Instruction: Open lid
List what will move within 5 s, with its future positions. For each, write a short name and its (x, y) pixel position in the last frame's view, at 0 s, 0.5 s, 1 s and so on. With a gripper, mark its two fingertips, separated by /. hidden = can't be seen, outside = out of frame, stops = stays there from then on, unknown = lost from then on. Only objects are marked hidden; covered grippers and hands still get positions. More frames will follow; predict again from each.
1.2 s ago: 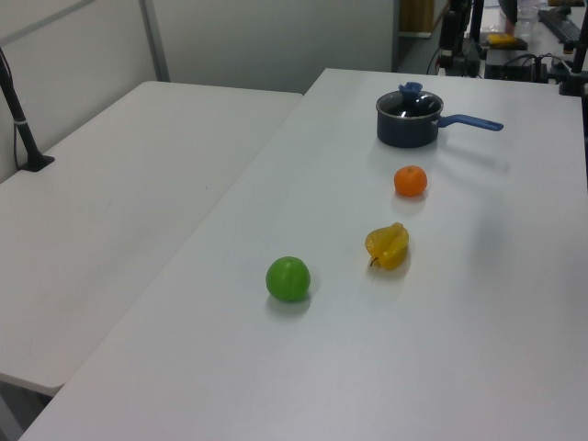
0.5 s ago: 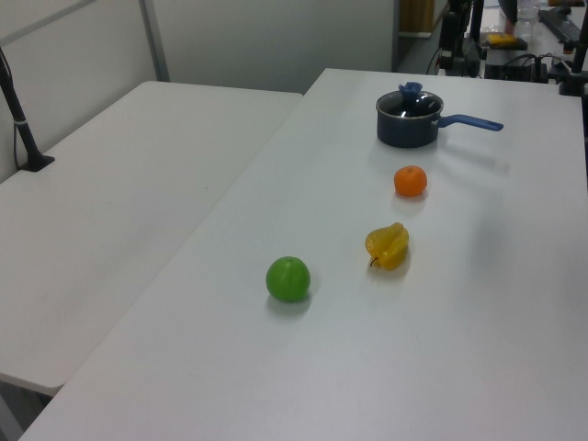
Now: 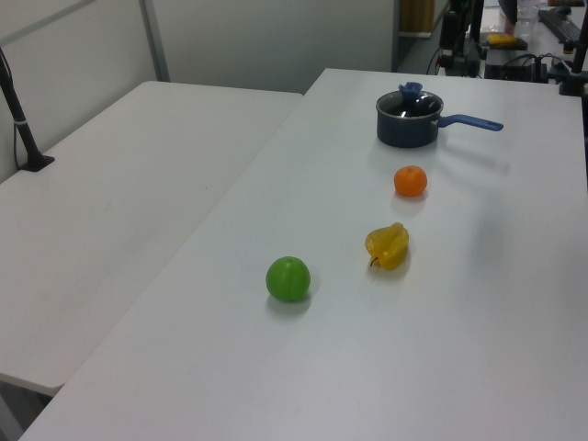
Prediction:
glass lid with blue knob: (410, 102) (410, 102) (410, 102) (410, 102) (410, 102) (410, 102) (410, 102) (410, 102) (410, 101) (404, 95) (385, 105)
gripper: (456, 52)/(445, 67) (451, 42)/(434, 56) (449, 46)/(431, 60) (436, 66)/(419, 80) (429, 74)/(413, 88) (421, 79)/(403, 92) (421, 82)/(403, 95) (420, 86)/(403, 99) (417, 89)/(404, 99) (415, 80)/(403, 89) (390, 76)/(376, 85)

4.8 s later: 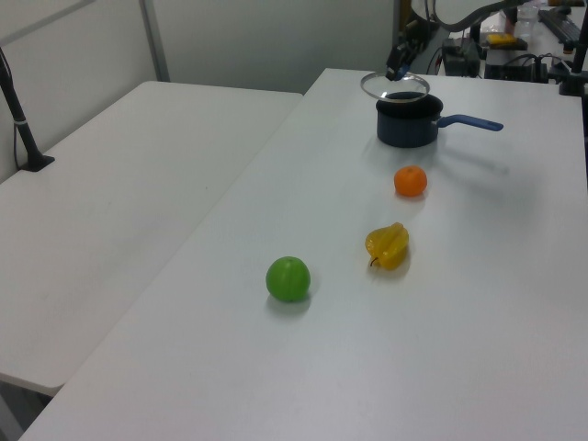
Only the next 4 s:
glass lid with blue knob: (395, 85) (372, 133) (355, 176) (347, 196) (332, 201) (332, 208) stops
gripper: (403, 71)/(390, 80) (375, 105)/(361, 114) (361, 161)/(348, 174) (352, 178)/(339, 192) (336, 183)/(324, 197) (336, 186)/(324, 204) (333, 164)/(317, 186) (386, 103)/(367, 124) (440, 64)/(426, 84)

